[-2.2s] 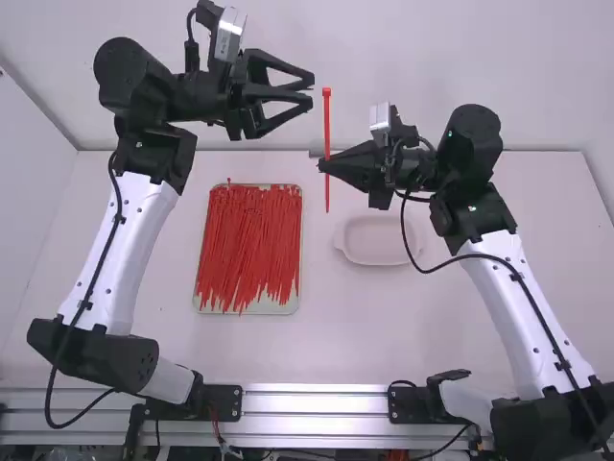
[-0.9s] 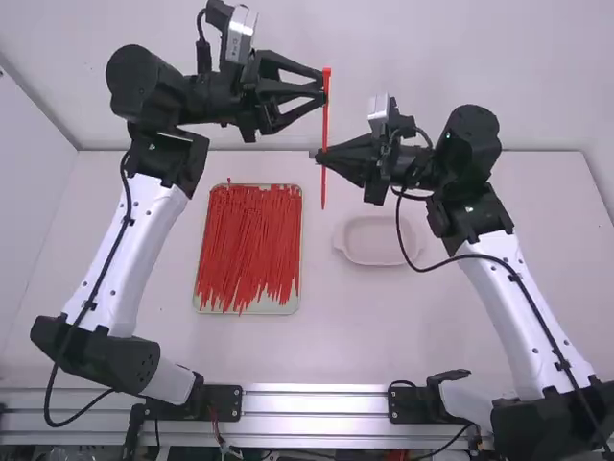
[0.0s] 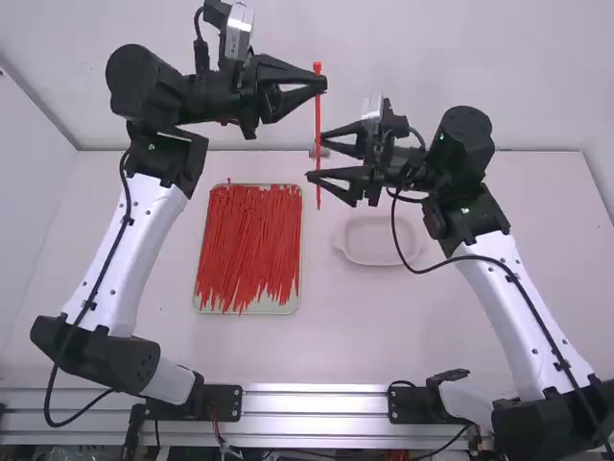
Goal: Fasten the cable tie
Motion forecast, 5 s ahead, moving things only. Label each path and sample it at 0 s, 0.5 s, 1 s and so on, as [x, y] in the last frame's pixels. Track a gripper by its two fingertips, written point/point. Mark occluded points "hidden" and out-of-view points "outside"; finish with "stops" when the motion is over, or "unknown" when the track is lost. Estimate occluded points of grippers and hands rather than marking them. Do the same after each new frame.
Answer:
red cable tie: [318, 133] [299, 126] [288, 134] [283, 154] [293, 159] [304, 164] [305, 166] [307, 162] [307, 150] [306, 135] [305, 127]
robot's left gripper: [324, 81]/[324, 81] [289, 59]/[289, 59] [296, 72]/[296, 72] [290, 81]/[290, 81] [300, 88]/[300, 88] [314, 93]/[314, 93] [312, 99]/[312, 99] [312, 98]/[312, 98] [312, 94]/[312, 94] stops
robot's right gripper: [309, 175]/[317, 141] [314, 198]/[323, 151] [311, 202]/[316, 142] [315, 221]/[310, 167] [299, 228]/[293, 191] [298, 217]/[296, 201] [301, 208]/[300, 197] [300, 200]/[299, 194] [299, 196]/[299, 196] [298, 180]/[298, 180] [304, 154]/[304, 154]

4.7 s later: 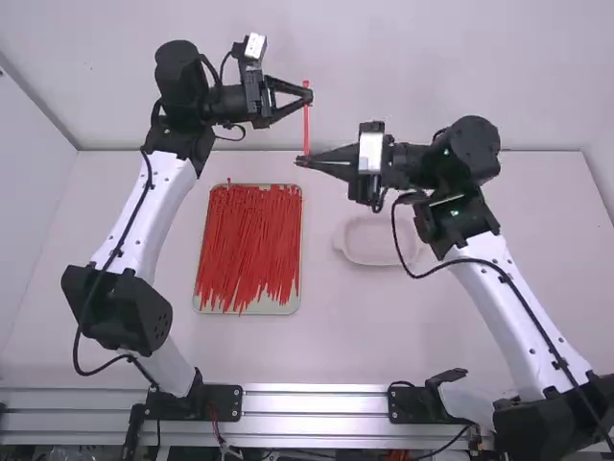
red cable tie: [306, 130] [305, 125] [302, 124] [296, 130] [293, 132] [293, 131] [293, 130] [294, 130] [296, 131] [298, 130] [303, 128]
robot's left gripper: [310, 94]/[310, 94] [307, 90]/[307, 90] [302, 92]/[302, 92] [300, 102]/[300, 102] [301, 103]/[301, 103] [301, 103]/[301, 103] [302, 103]/[302, 103] [302, 103]/[302, 103] [305, 107]/[305, 107] [308, 112]/[308, 112] [311, 114]/[311, 114]
robot's right gripper: [298, 163]/[298, 163] [297, 155]/[297, 155] [299, 146]/[299, 146] [290, 147]/[290, 147] [284, 150]/[284, 150] [285, 147]/[285, 147] [286, 145]/[286, 145] [286, 145]/[286, 145] [286, 143]/[286, 143] [290, 139]/[290, 139] [297, 132]/[297, 132]

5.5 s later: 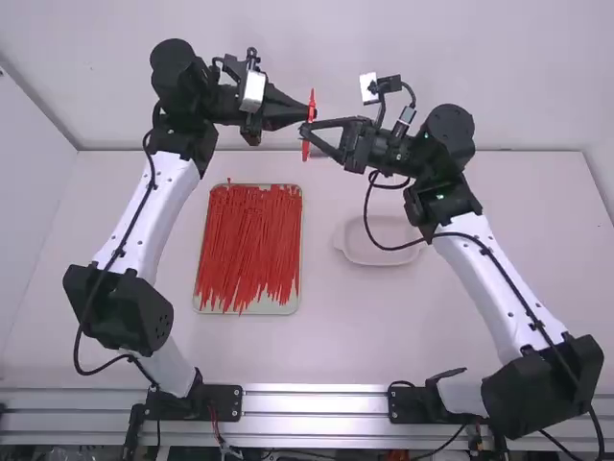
red cable tie: [308, 127] [315, 126] [322, 132] [328, 139] [335, 146] [337, 147] [338, 148] [336, 148] [337, 153] [339, 161] [340, 168]
robot's left gripper: [316, 114]/[316, 114] [323, 115]/[323, 115] [330, 116]/[330, 116] [327, 122]/[327, 122] [343, 135]/[343, 135] [347, 138]/[347, 138] [347, 138]/[347, 138] [345, 136]/[345, 136] [346, 142]/[346, 142] [344, 163]/[344, 163] [338, 201]/[338, 201]
robot's right gripper: [304, 128]/[304, 128] [311, 124]/[311, 124] [318, 123]/[319, 123] [329, 132]/[330, 128] [348, 115]/[349, 111] [339, 119]/[339, 117] [341, 116]/[341, 116] [343, 115]/[343, 115] [342, 117]/[342, 117] [341, 121]/[341, 121] [348, 117]/[348, 117]

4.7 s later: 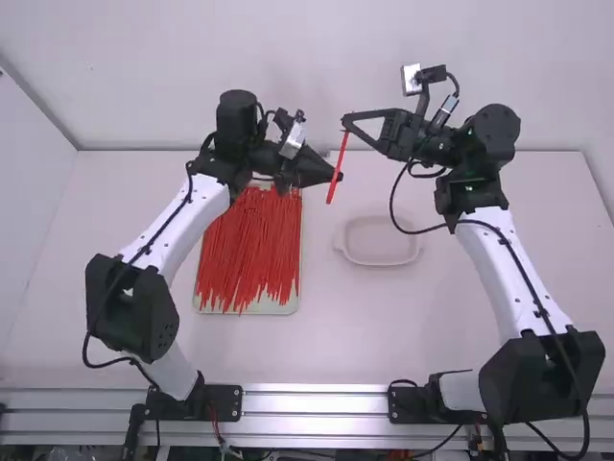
red cable tie: [340, 164] [341, 170] [351, 151] [329, 119] [327, 103] [334, 101] [352, 118] [390, 155] [386, 182] [373, 212] [370, 225]
robot's left gripper: [342, 177]/[342, 177] [337, 207]/[337, 207] [339, 195]/[339, 195] [323, 161]/[323, 161] [327, 151]/[327, 151] [330, 150]/[329, 156] [322, 132]/[320, 162] [290, 158]/[294, 173] [279, 177]/[293, 193] [279, 177]/[292, 193] [273, 176]/[288, 191]
robot's right gripper: [345, 119]/[345, 119] [351, 116]/[351, 116] [367, 107]/[369, 109] [361, 121]/[364, 122] [319, 133]/[323, 132] [320, 131]/[320, 131] [348, 131]/[348, 131] [378, 170]/[378, 170] [379, 193]/[379, 193] [369, 223]/[369, 223] [352, 231]/[384, 233]

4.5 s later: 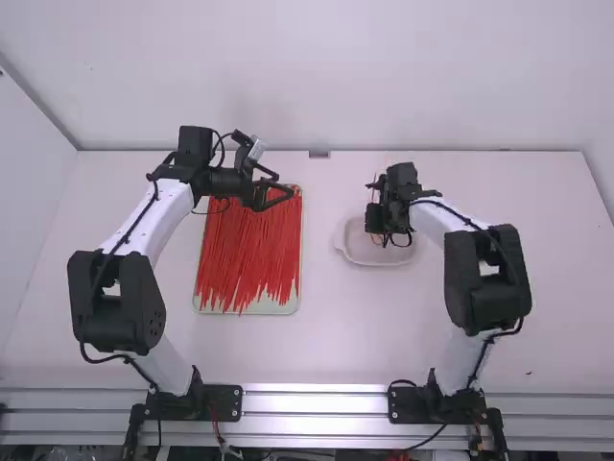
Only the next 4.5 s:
red cable tie: [373, 212] [370, 225] [368, 232] stops
robot's left gripper: [279, 177]/[292, 193] [273, 176]/[288, 191] [254, 164]/[273, 180] [246, 162]/[268, 181] [238, 162]/[261, 179] [215, 167]/[234, 174] [181, 174]/[187, 175] [163, 195]/[163, 195] [173, 231]/[173, 231] [182, 249]/[182, 249]
robot's right gripper: [369, 223]/[369, 223] [352, 231]/[384, 233] [360, 211]/[398, 213] [371, 213]/[410, 215] [424, 206]/[458, 207] [442, 212]/[462, 212] [450, 233]/[454, 233] [443, 258]/[443, 258] stops

